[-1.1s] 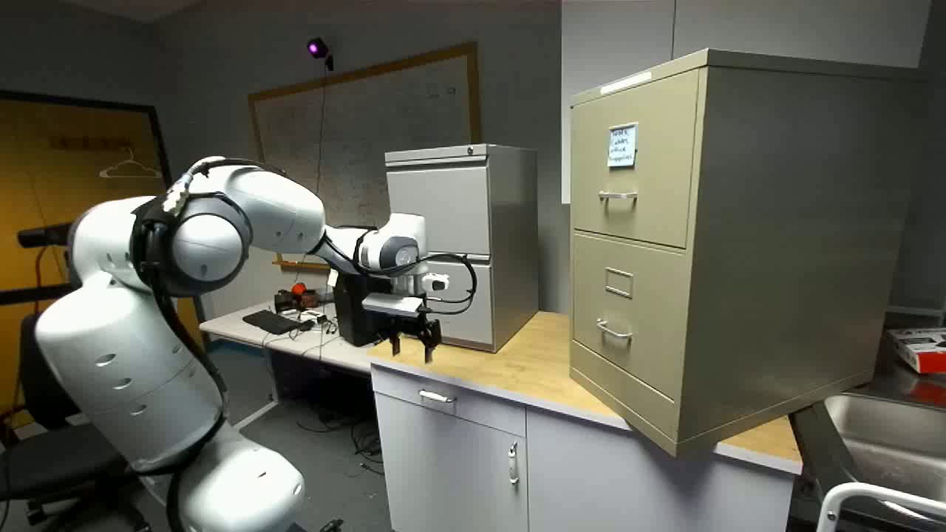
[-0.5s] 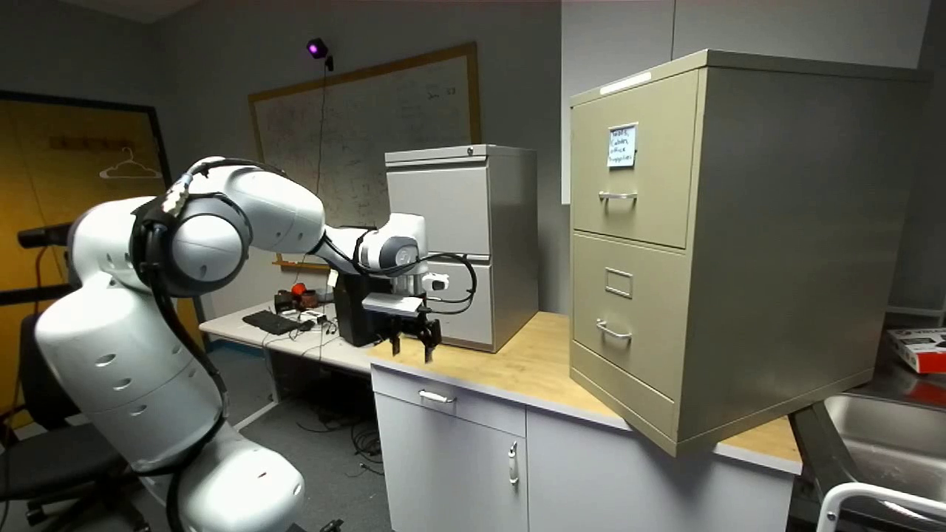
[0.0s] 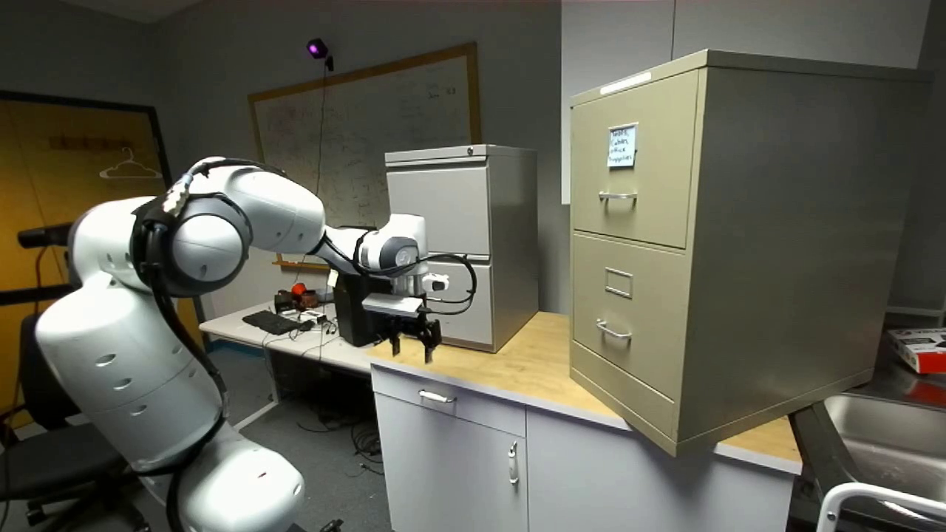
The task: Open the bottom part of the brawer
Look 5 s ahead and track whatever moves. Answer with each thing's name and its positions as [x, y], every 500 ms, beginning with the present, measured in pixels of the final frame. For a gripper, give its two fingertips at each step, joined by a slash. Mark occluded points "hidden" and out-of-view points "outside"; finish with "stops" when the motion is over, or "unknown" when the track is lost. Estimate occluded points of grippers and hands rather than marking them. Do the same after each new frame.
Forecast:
gripper: [428, 361]/[399, 354] [451, 353]/[422, 346] [498, 342]/[472, 330] [533, 332]/[510, 310] [565, 314]/[544, 284] [586, 325]/[568, 292] [614, 342]/[600, 306] [627, 350]/[617, 313] [614, 359]/[608, 330] [612, 341]/[610, 333] [613, 340]/[612, 337]

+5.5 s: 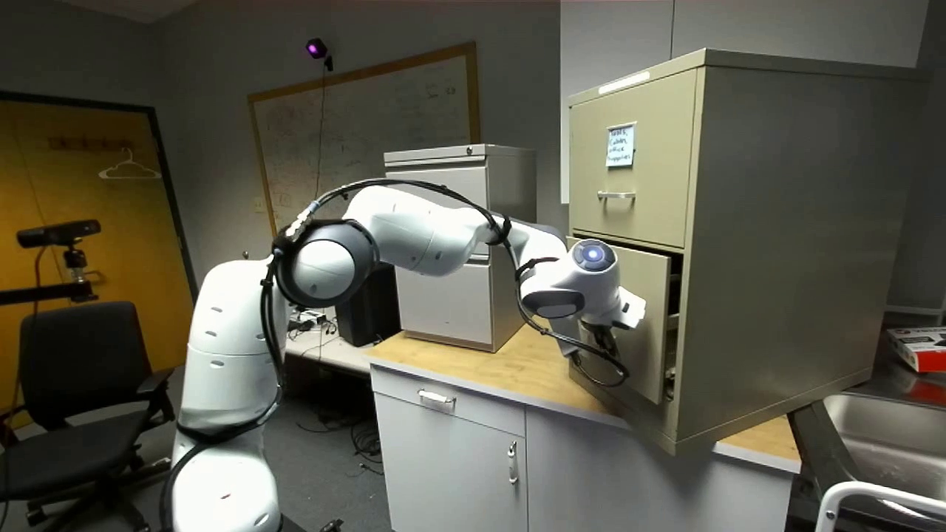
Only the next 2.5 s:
beige filing cabinet drawer: [621, 319] [609, 325] [597, 331] [583, 336] [568, 340] [562, 341]
gripper: [599, 345]/[598, 342] [574, 354]/[572, 351] [547, 362]/[545, 359] [516, 370]/[514, 367] [488, 382]/[484, 374] [487, 388]/[475, 365]

